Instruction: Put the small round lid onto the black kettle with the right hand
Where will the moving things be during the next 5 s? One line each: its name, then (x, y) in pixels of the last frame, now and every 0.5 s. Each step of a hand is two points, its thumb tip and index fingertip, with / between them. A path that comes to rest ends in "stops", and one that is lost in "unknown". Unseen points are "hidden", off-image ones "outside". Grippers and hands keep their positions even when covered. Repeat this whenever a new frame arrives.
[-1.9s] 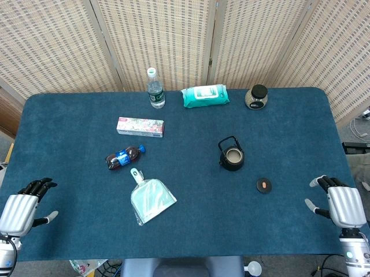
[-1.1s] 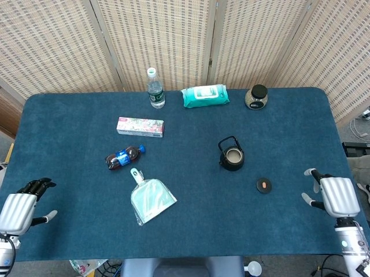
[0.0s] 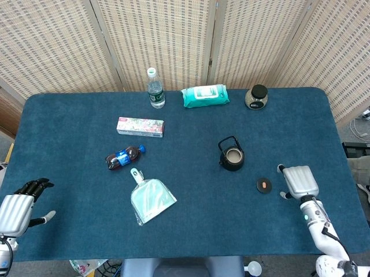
small round black lid: (264, 185) (264, 185) (264, 185) (264, 185) (264, 185) (264, 185) (263, 182) (262, 172) (253, 159) (241, 153) (237, 153)
right hand: (281, 193)/(278, 171) (276, 197)/(273, 175) (272, 196)/(269, 175) (269, 196)/(266, 175) (265, 196)/(262, 176) (263, 194)/(261, 176) (262, 191)/(260, 173) (260, 181)/(259, 163) (252, 168)/(250, 150) (240, 162)/(239, 145) (236, 162)/(235, 144)

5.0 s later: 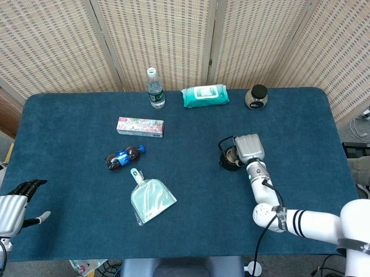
right hand: (236, 162)/(235, 144) (235, 163)/(233, 145) (235, 164)/(233, 145) (236, 165)/(234, 144) (242, 166)/(239, 151) (244, 167)/(241, 155) (244, 167)/(242, 156) (243, 166)/(241, 155) (241, 167)/(240, 156) (246, 167)/(243, 157) (260, 167)/(257, 155)

